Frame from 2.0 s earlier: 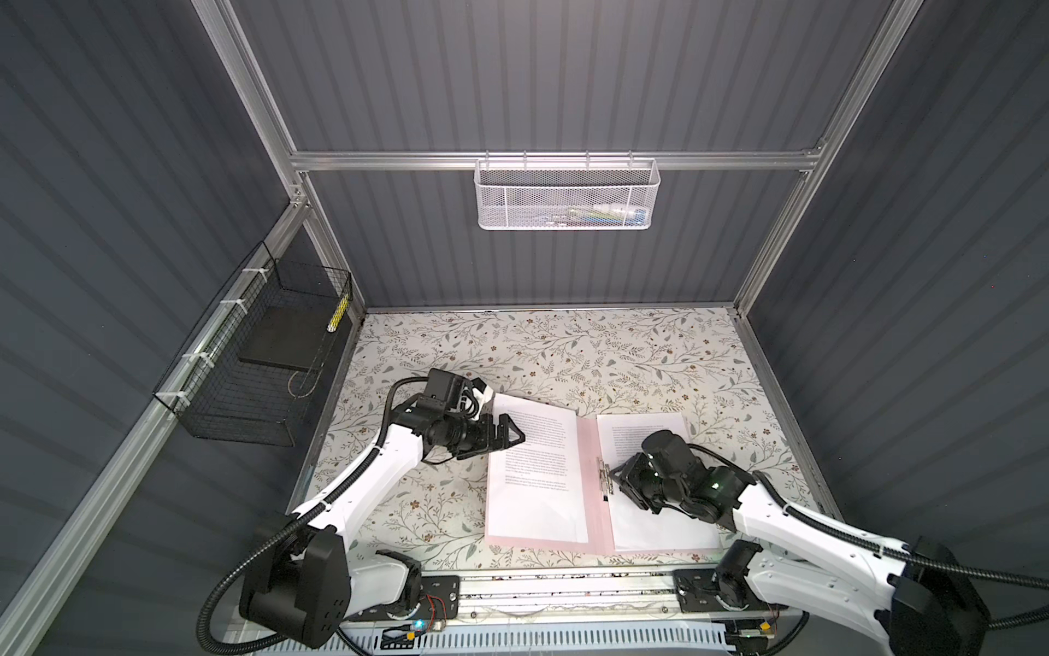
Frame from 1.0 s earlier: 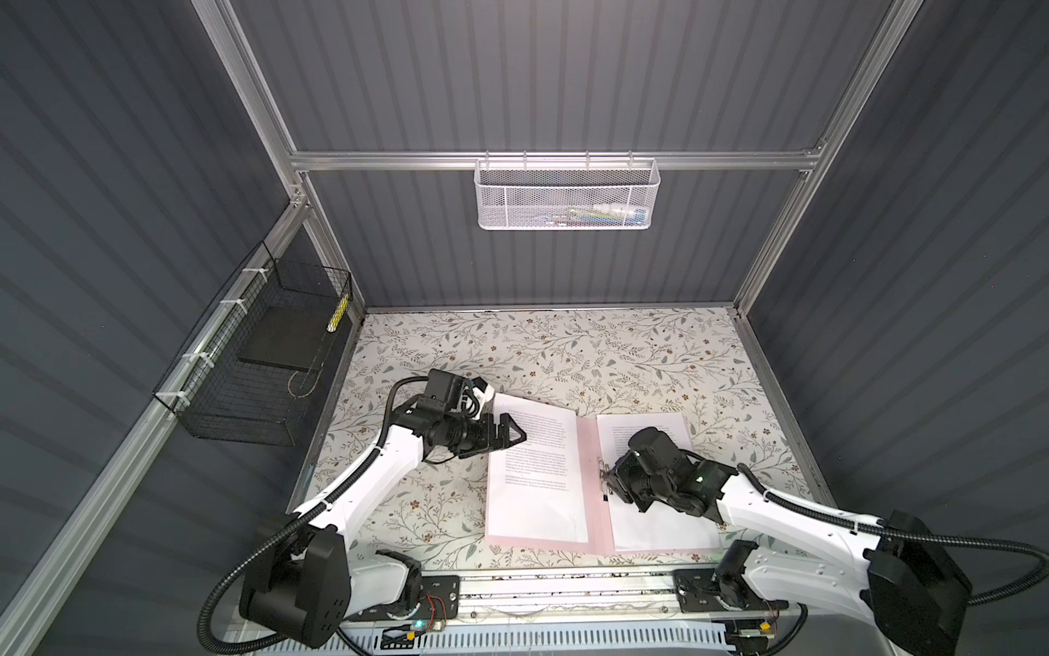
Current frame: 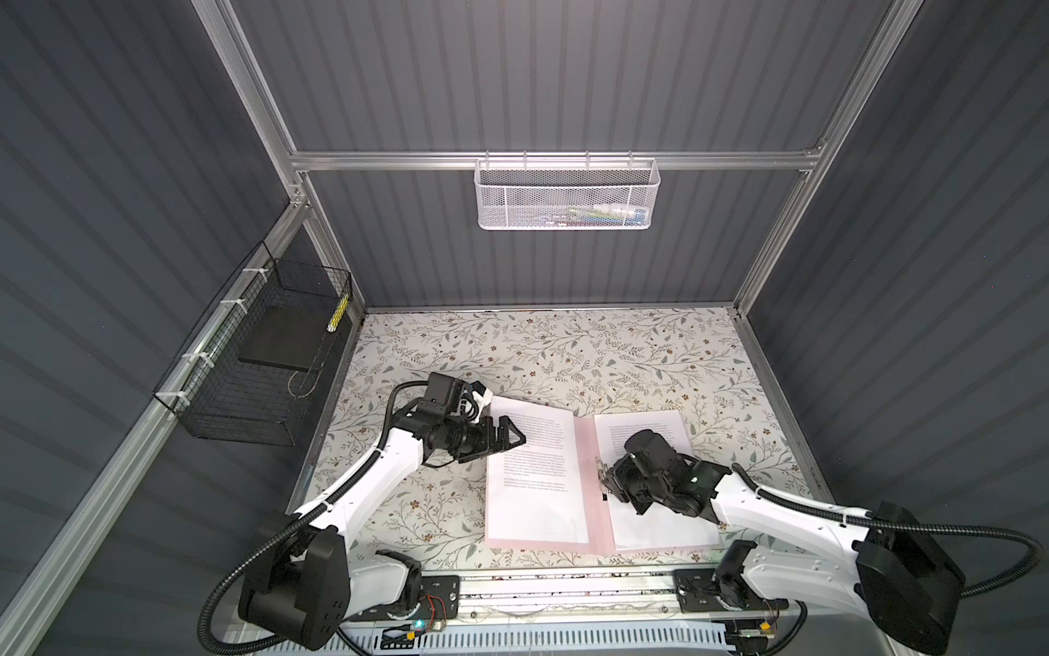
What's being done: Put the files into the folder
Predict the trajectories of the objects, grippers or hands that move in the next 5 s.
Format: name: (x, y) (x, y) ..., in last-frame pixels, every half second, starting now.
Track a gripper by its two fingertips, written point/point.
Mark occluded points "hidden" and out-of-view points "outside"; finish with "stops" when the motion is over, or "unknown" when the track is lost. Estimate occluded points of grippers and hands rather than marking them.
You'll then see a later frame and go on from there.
pink folder: (595, 479) (586, 462) (579, 446) (582, 446) (581, 447) (577, 443) stops
white printed sheet: (536, 471) (533, 462) (534, 449) (536, 451) (534, 450) stops
white printed sheet: (654, 479) (637, 448) (623, 423) (626, 425) (625, 426) (620, 420) (620, 416) (620, 412) stops
robot's left gripper: (494, 450)/(525, 441) (497, 448)/(517, 436) (500, 440)/(510, 434) (501, 435)/(501, 435) (496, 435)/(496, 434) stops
robot's right gripper: (605, 481)/(606, 482) (598, 451)/(598, 451) (594, 433)/(594, 434) (599, 437)/(599, 437) (598, 441)/(598, 442) (595, 439)/(596, 440) (598, 436)/(598, 436) (598, 432)/(599, 433) (597, 428)/(597, 429) (599, 423)/(600, 424) (612, 436)/(613, 437)

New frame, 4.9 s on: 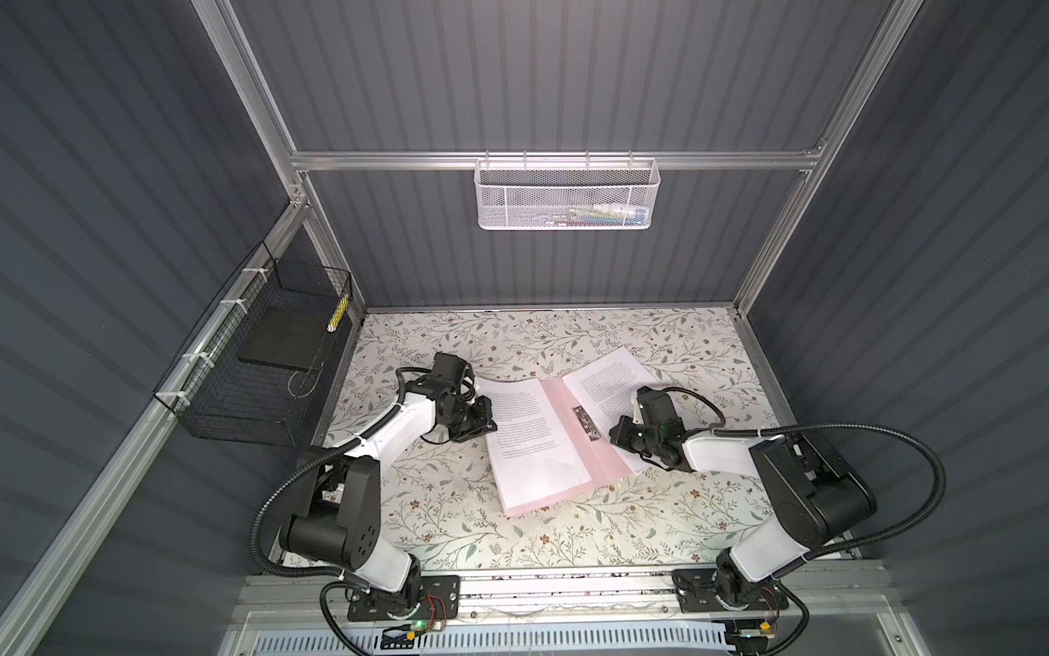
robot's left gripper: (495, 428)/(495, 428) (495, 429)/(495, 429) (496, 432)/(496, 432) (469, 411)/(493, 405) (582, 437)/(603, 440) (606, 466)/(635, 462) (593, 418)/(615, 403) (578, 402)/(599, 387) (557, 437)/(582, 426) stops
robot's right gripper: (610, 433)/(611, 433) (616, 409)/(635, 419) (658, 384)/(691, 400) (655, 393)/(685, 411) (664, 395)/(693, 416) (662, 392)/(690, 414) (664, 389)/(692, 411) (673, 390)/(703, 412) (671, 391)/(699, 414) (666, 384)/(692, 408) (656, 388)/(687, 407)

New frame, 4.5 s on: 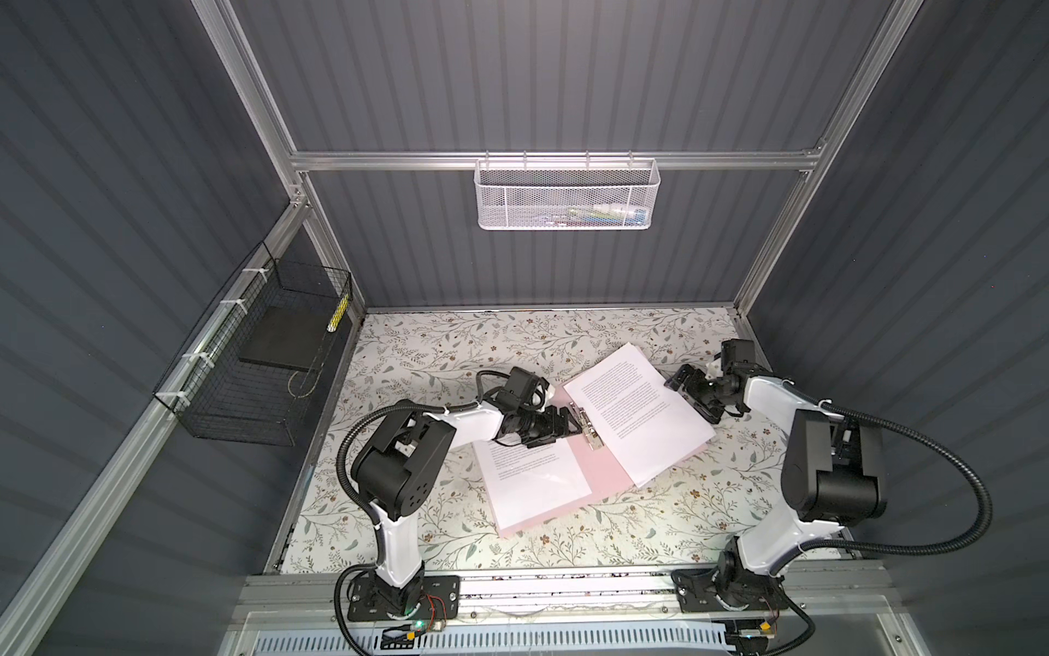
white printed sheet: (528, 459) (528, 459) (528, 456) (528, 456) (529, 461) (525, 468) (519, 458) (517, 452) (515, 447) stops
white printed sheet: (638, 415) (634, 417) (637, 422) (639, 423) (636, 424) (631, 429) (633, 434) (633, 437) (633, 441) stops
robot's right gripper: (666, 384)/(692, 408) (656, 388)/(687, 407) (656, 404)/(691, 424) (682, 406)/(718, 430) (616, 408)/(647, 414) (569, 380)/(591, 384) (552, 388)/(571, 393) (549, 398)/(567, 405) (549, 401)/(564, 410) (555, 410)/(569, 421) (581, 404)/(594, 413)

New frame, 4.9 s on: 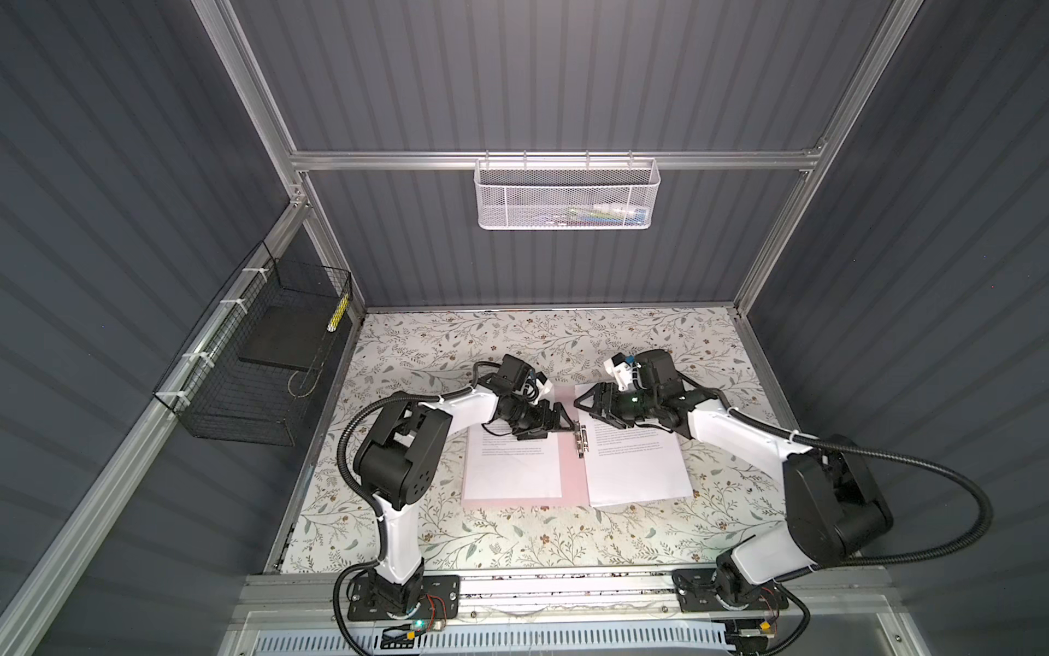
white printed sheet: (513, 443) (518, 435) (517, 436) (516, 436) (516, 436) (515, 435) (515, 435) (512, 433) (511, 433) (511, 433) (515, 466)
white printed sheet: (633, 446) (631, 446) (631, 446) (631, 446) (631, 446) (630, 445) (629, 444) (628, 446) (628, 446) (628, 445) (615, 430)
robot's left gripper: (548, 434)/(573, 427) (558, 405)/(576, 401) (560, 417)/(579, 414) (560, 418)/(578, 415) (559, 420)/(578, 417) (559, 420)/(578, 417) (560, 420)/(579, 417) (563, 425)/(581, 422) (565, 427)/(583, 424) (565, 428)/(583, 425) (564, 436)/(573, 435)
robot's right gripper: (574, 404)/(589, 413) (582, 432)/(586, 437) (582, 437)/(586, 442) (580, 431)/(583, 436) (578, 433)/(581, 437) (579, 432)/(582, 435) (578, 434)/(580, 436) (577, 435)/(580, 441) (575, 434)/(578, 440) (575, 437)/(577, 440) (576, 442)/(576, 443)

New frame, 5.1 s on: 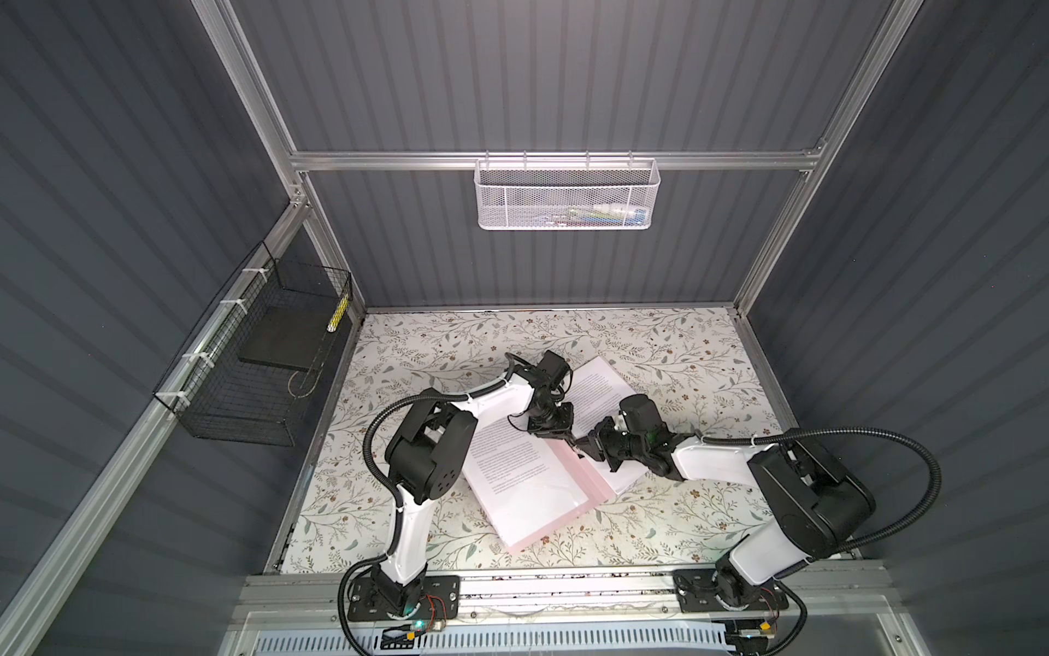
white printed sheet: (516, 474) (516, 471) (520, 469) (505, 426) (503, 425) stops
white printed sheet: (611, 426) (610, 423) (611, 425) (620, 449) (617, 448) (615, 447) (616, 446) (616, 446) (615, 441) stops
robot's left gripper: (563, 436)/(570, 436) (556, 431)/(565, 430) (557, 430)/(564, 430) (566, 427)/(567, 427) (562, 426)/(563, 426) (562, 426)/(563, 425) (563, 426)/(563, 426) (563, 426)/(564, 426) (559, 423)/(560, 423) stops

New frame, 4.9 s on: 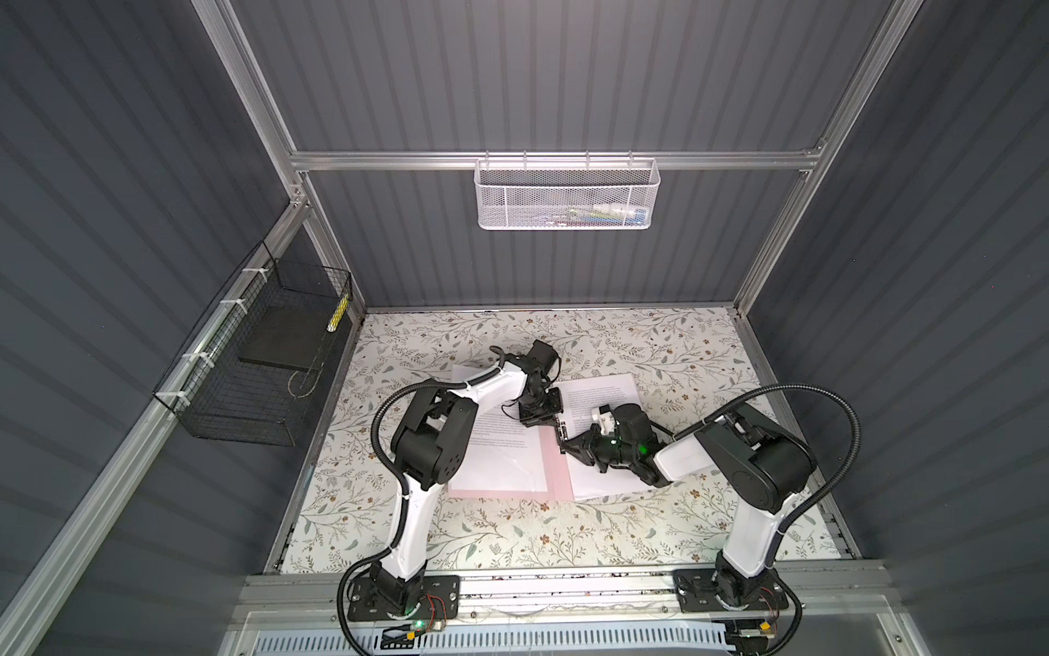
white printed sheet: (495, 428) (497, 428) (495, 425) (497, 442) (497, 446) (497, 445) (498, 447) (498, 446) (505, 443) (529, 433) hidden
white printed sheet: (610, 436) (610, 435) (608, 431) (604, 425) (601, 421) (601, 421) (607, 430) (605, 431) (601, 431) (587, 431) hidden
robot's left gripper: (553, 423)/(553, 423) (552, 422)/(553, 421) (553, 420)/(553, 420) (549, 420)/(550, 420) (549, 421)/(549, 421) (548, 421)/(548, 420) (536, 388)/(571, 376) (433, 433)/(477, 419) (455, 447)/(492, 429) (531, 402)/(565, 390) (600, 433)/(635, 429)
robot's right gripper: (564, 448)/(564, 449) (567, 448)/(568, 448) (565, 445)/(566, 445) (567, 442)/(567, 443) (564, 443)/(565, 443) (562, 442)/(562, 442) (572, 427)/(592, 434) (629, 412)/(660, 430) (625, 411)/(652, 431) (603, 412)/(629, 431) (690, 372)/(710, 402)

